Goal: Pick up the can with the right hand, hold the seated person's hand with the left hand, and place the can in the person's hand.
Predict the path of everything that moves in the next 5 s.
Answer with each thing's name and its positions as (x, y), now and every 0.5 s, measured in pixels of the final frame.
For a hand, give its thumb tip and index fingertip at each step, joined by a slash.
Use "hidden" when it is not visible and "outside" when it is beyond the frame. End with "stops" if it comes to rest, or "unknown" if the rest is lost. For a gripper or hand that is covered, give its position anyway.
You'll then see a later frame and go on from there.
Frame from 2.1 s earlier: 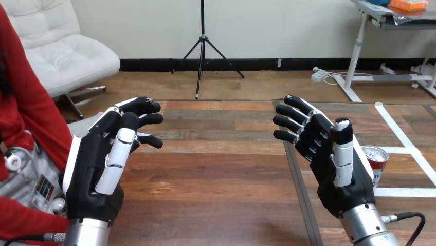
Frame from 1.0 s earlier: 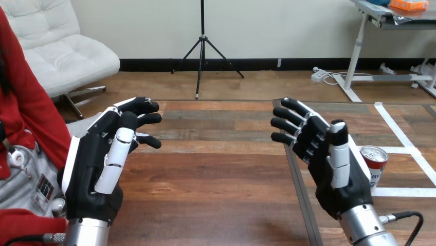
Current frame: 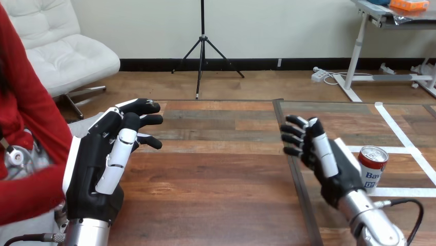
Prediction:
left robot hand: (131, 116)/(159, 107) (134, 117)/(160, 107) (136, 117)/(161, 107) (137, 116)/(162, 106) (139, 114)/(163, 105) (140, 113)/(164, 103) (144, 113)/(167, 104) (148, 115)/(169, 105) (152, 117)/(169, 105) (155, 118)/(169, 106) (156, 119)/(167, 105)
right robot hand: (314, 121)/(286, 118) (330, 100)/(302, 95) (346, 77)/(319, 71) (355, 70)/(335, 64) (362, 66)/(350, 61) (369, 63)/(365, 58) (366, 80)/(378, 75) (359, 97)/(387, 85) (349, 113)/(391, 91) (343, 128)/(388, 104) (340, 140)/(384, 117)
person's hand: (108, 160)/(108, 169) (143, 162)/(143, 173) (179, 165)/(179, 177) (187, 167)/(187, 179) stops

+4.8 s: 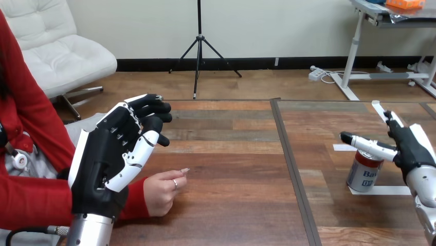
red and white drink can: (366, 168) (366, 168) (366, 168) (366, 168) (366, 168) (366, 168) (366, 168) (365, 168) (362, 166) (356, 159) (348, 146)
left robot hand: (156, 118)/(169, 106) (157, 120)/(165, 103) (157, 120)/(163, 102) (157, 120)/(163, 102) (157, 120)/(163, 103) (156, 120)/(163, 103) (155, 120)/(163, 104) (154, 120)/(162, 104) (154, 121)/(161, 105) (163, 127)/(165, 109) (178, 142)/(174, 116)
right robot hand: (341, 136)/(386, 113) (338, 146)/(382, 123) (338, 154)/(376, 132) (339, 162)/(369, 140) (342, 167)/(371, 143) (344, 170)/(375, 145) (343, 170)/(375, 145) (341, 169)/(375, 145) (338, 168)/(371, 143) (331, 162)/(361, 135) (324, 150)/(351, 122)

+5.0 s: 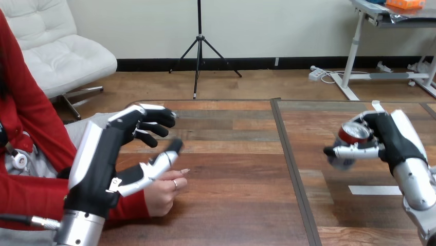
red and white drink can: (348, 146) (343, 133) (340, 129) stops
left robot hand: (178, 142)/(174, 116) (190, 179)/(176, 126) (186, 200)/(172, 135) (185, 211)/(174, 144) (181, 214)/(170, 149) (171, 220)/(164, 157) (161, 226)/(156, 164) (153, 230)/(150, 168) (150, 231)/(149, 169) (147, 231)/(149, 169) (146, 229)/(146, 172)
right robot hand: (324, 150)/(351, 122) (318, 138)/(342, 109) (316, 135)/(339, 105) stops

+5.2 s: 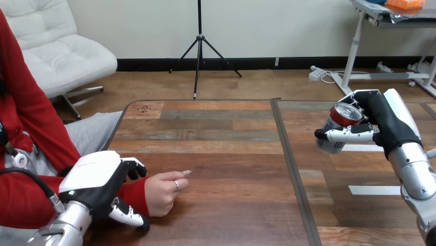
red and white drink can: (339, 128) (339, 128) (339, 128) (338, 127) (338, 127) (338, 127) (337, 126) (331, 128) (326, 130) (315, 134) (298, 141)
left robot hand: (145, 228)/(145, 173) (142, 226)/(135, 176) (142, 222)/(132, 177) (141, 219)/(130, 177) (140, 217)/(127, 176) (140, 217)/(126, 176) (140, 217)/(125, 176) (140, 216)/(127, 175) (140, 214)/(129, 173) (140, 211)/(130, 171) (142, 205)/(131, 166)
right robot hand: (315, 133)/(338, 105) (315, 133)/(338, 105) (314, 133)/(337, 104) (313, 132)/(336, 103) (313, 132)/(336, 103) (313, 132)/(336, 103) (313, 132)/(335, 103) (308, 134)/(329, 105) (303, 135)/(323, 107) (293, 139)/(312, 111) (277, 146)/(295, 117)
person's hand: (189, 173)/(188, 183) (189, 173)/(188, 183) (193, 175)/(191, 186) (198, 181)/(194, 190) (200, 183)/(196, 192) (198, 179)/(194, 189) (196, 176)/(193, 186) (197, 175)/(195, 185) (198, 174)/(196, 184) (199, 170)/(200, 181) (200, 162)/(208, 176)

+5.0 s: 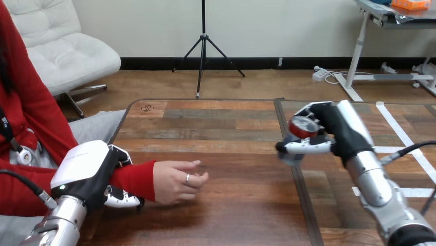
red and white drink can: (298, 141) (284, 145) (275, 148) (267, 150) (262, 151) (260, 150) (257, 148) (250, 140) (244, 134) (240, 133) (240, 133)
left robot hand: (142, 205)/(131, 166) (144, 204)/(133, 164) (147, 201)/(137, 162) (152, 198)/(141, 159) (159, 194)/(148, 156) (167, 189)/(156, 152) (175, 184)/(163, 148) (181, 182)/(168, 145) (186, 179)/(173, 142) stops
right robot hand: (277, 146)/(295, 117) (264, 150)/(281, 121) (254, 153)/(271, 124) (246, 156)/(263, 126) (242, 157)/(257, 127) (239, 156)/(255, 126) (236, 154)/(251, 124) (230, 147)/(244, 117) (223, 142)/(236, 112) (218, 142)/(231, 112) (217, 142)/(230, 113)
person's hand: (200, 162)/(208, 176) (200, 161)/(217, 182) (202, 160)/(223, 182) (206, 158)/(227, 180) (212, 154)/(234, 178) (220, 150)/(243, 177) (228, 147)/(251, 175) (232, 142)/(255, 169) (236, 138)/(258, 160) (235, 137)/(253, 155) (235, 137)/(250, 155)

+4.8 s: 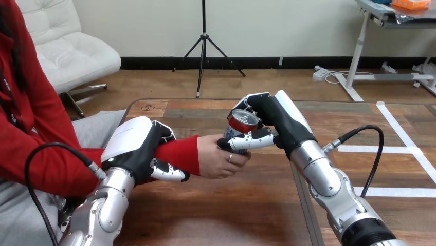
red and white drink can: (240, 133) (240, 133) (240, 134) (240, 131) (241, 127) (241, 122) (241, 113) (240, 110) (225, 127) (191, 145) (160, 145)
left robot hand: (187, 178)/(174, 141) (187, 178)/(174, 141) (187, 178)/(174, 141) (190, 175)/(176, 138) (196, 169)/(181, 131) (206, 160)/(188, 121) (234, 136)/(208, 92) (251, 122)/(227, 71) (244, 132)/(221, 81) (233, 141)/(219, 96) (212, 137)/(210, 94)
right robot hand: (217, 142)/(230, 113) (217, 142)/(230, 113) (217, 143)/(230, 113) (216, 139)/(228, 111) (215, 133)/(225, 107) (214, 122)/(222, 98) (219, 93)/(218, 69) (231, 75)/(221, 49) (243, 84)/(229, 55) (258, 93)/(240, 65) (276, 97)/(252, 68)
person's hand: (235, 137)/(250, 155) (235, 137)/(250, 155) (235, 137)/(250, 156) (236, 134)/(253, 152) (237, 129)/(257, 146) (238, 124)/(262, 139) (238, 117)/(265, 131) (233, 116)/(265, 124) (216, 128)/(245, 140) (182, 146)/(208, 161) (151, 147)/(175, 160)

